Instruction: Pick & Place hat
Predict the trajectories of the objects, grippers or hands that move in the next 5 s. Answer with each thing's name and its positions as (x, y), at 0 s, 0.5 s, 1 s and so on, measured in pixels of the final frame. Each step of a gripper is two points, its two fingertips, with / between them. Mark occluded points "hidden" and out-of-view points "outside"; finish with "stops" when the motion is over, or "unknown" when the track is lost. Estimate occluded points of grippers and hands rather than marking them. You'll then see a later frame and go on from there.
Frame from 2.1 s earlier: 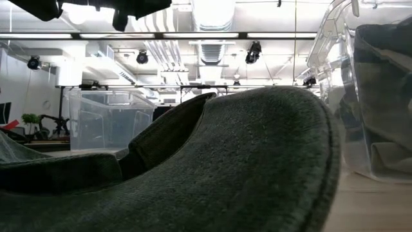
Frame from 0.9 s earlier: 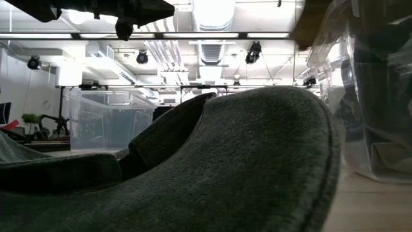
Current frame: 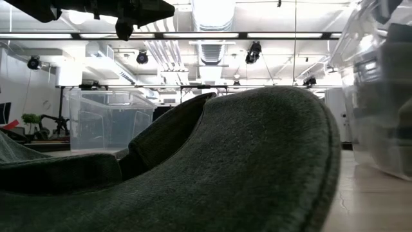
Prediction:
dark green visor hat: (187, 169) (187, 169) (187, 169) (187, 169) (187, 169) (187, 169) (187, 169) (187, 169) (187, 169) (188, 165) (167, 145)
robot's left gripper: (167, 12)/(168, 9) (167, 14)/(168, 11) (167, 17)/(168, 15) (167, 26)/(168, 23) (167, 21)/(166, 17) (157, 31)/(155, 27) (145, 25)/(143, 20) stops
robot's right gripper: outside outside outside outside outside (215, 7)/(212, 37) (212, 17)/(214, 47) (209, 32)/(222, 62) (221, 101)/(236, 124) (203, 114)/(210, 126) (211, 120)/(211, 121)

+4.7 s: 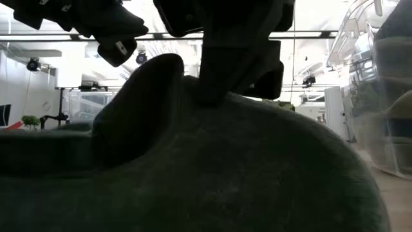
dark green visor hat: (190, 161) (151, 134) (183, 63) (194, 27) (197, 7) (185, 4) (176, 4) (155, 2) (132, 4) (102, 10) (105, 32)
robot's left gripper: (145, 26)/(143, 21) (150, 6)/(148, 0) outside outside (147, 10)/outside (147, 5)/outside outside outside (109, 1)/(109, 0) (86, 9)/(86, 9) (85, 29)/(85, 29)
robot's right gripper: (207, 123)/(207, 124) (203, 101)/(203, 101) (208, 50)/(208, 50) (217, 1)/(217, 1) outside outside outside outside outside outside (207, 5)/(213, 10)

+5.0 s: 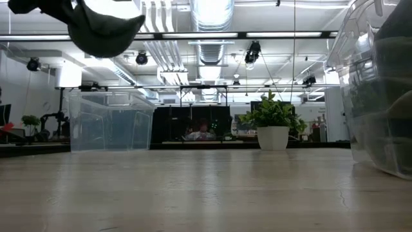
dark green visor hat: (105, 32) (114, 66) (117, 91) (114, 108) (110, 121) (108, 129) stops
robot's left gripper: (85, 29)/(85, 29) (95, 55)/(95, 55) (102, 77)/(102, 77) (98, 85)/(101, 87) (92, 82)/(101, 85) (96, 59)/(106, 56) (100, 21)/(105, 8) outside outside outside outside
robot's right gripper: (207, 5)/(213, 10) (207, 7)/(213, 12) (208, 20)/(214, 24) (205, 15)/(212, 19) (204, 14)/(211, 19) outside/(197, 5) outside outside outside outside outside

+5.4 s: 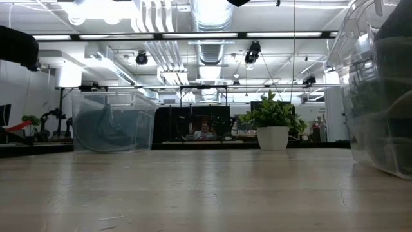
dark green visor hat: hidden hidden (37, 59) (55, 62) (74, 65) (76, 65) (74, 63) (122, 32) (170, 1) hidden hidden
robot's left gripper: outside (7, 73)/(6, 73) (66, 0)/(65, 0) (78, 2)/(78, 2) outside outside outside outside outside outside outside
robot's right gripper: outside outside outside/(160, 7) outside/(153, 13) outside/(148, 9) (142, 3)/(149, 15) (151, 21)/(151, 21) (171, 15)/(172, 15) outside outside outside

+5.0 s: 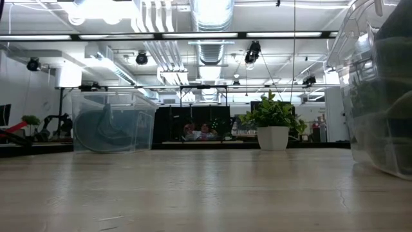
dark green visor hat: hidden hidden hidden hidden hidden hidden hidden (124, 11) (106, 37) (114, 59) (121, 82)
robot's left gripper: outside outside outside outside outside outside outside (97, 3)/(97, 3) (77, 32)/(78, 32) (85, 45)/(85, 45) (100, 65)/(100, 65)
robot's right gripper: outside outside outside outside outside outside outside outside (197, 3)/(207, 5) (198, 9)/(208, 11) (199, 18)/(208, 18)

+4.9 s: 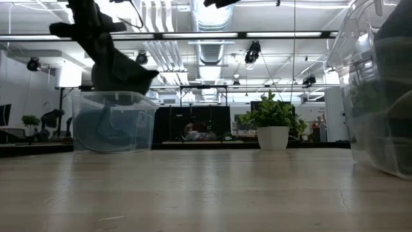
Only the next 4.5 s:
dark green visor hat: (108, 129) (114, 130) (118, 131) stops
dark green visor hat: (121, 77) (120, 101) (119, 116) stops
robot's left gripper: (96, 60)/(96, 60) (100, 83)/(102, 83) (84, 80)/(89, 82) (112, 33)/(116, 29) (126, 11)/(126, 10) outside outside outside (82, 5)/(82, 5) (82, 5)/(82, 5)
robot's right gripper: (199, 17)/(208, 17) (199, 18)/(209, 18) (199, 18)/(209, 18) (199, 19)/(204, 21) (189, 6)/(189, 6) outside outside outside/(295, 0) (305, 26)/(305, 26) (313, 35)/(313, 35)

